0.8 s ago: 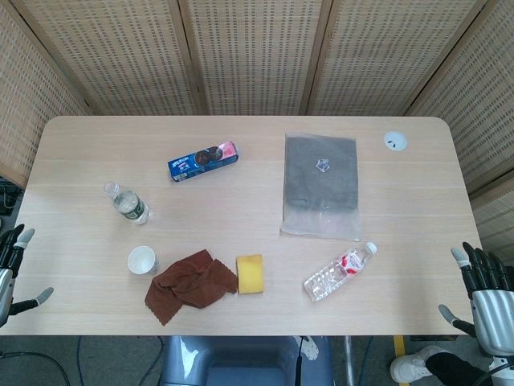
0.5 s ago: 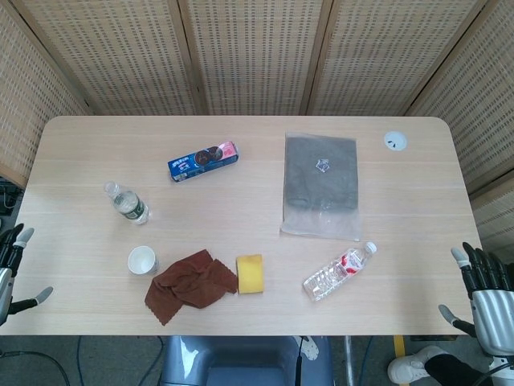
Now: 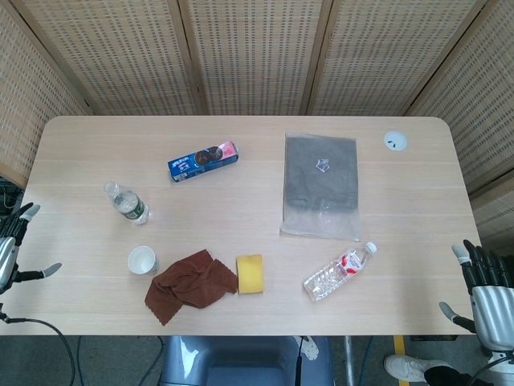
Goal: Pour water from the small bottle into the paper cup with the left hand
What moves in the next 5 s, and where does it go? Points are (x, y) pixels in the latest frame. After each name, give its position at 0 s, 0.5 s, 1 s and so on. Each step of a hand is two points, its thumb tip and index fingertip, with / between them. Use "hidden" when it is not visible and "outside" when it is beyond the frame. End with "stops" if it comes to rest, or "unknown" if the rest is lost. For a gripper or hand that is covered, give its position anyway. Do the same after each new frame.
small clear bottle with green label: (128, 205) (128, 205) (128, 205) (129, 205) (128, 204) (121, 198) (97, 205) (82, 220) (84, 230) (94, 235) (99, 235)
left robot hand: (61, 264)/(39, 205) (98, 228)/(80, 177) (128, 221)/(113, 175) (143, 220)/(127, 175) (142, 212)/(136, 187) (136, 207)/(132, 187) (112, 216)/(111, 197) (93, 233)/(96, 211) (92, 243)/(98, 218) (101, 248)/(109, 224) (104, 248)/(112, 228)

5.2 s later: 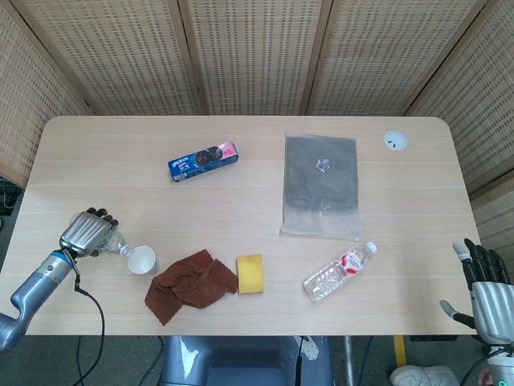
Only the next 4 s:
small clear bottle with green label: (100, 235) (97, 230) (97, 229) (98, 229) (99, 224) (108, 207) (129, 207) (133, 211) (134, 212)
left robot hand: (104, 248)/(113, 229) (101, 245)/(111, 227) (101, 243)/(113, 226) (102, 243)/(113, 224) (107, 238)/(113, 214) (123, 218)/(123, 199) (143, 217)/(141, 195) (146, 220)/(142, 194) (144, 222)/(132, 184)

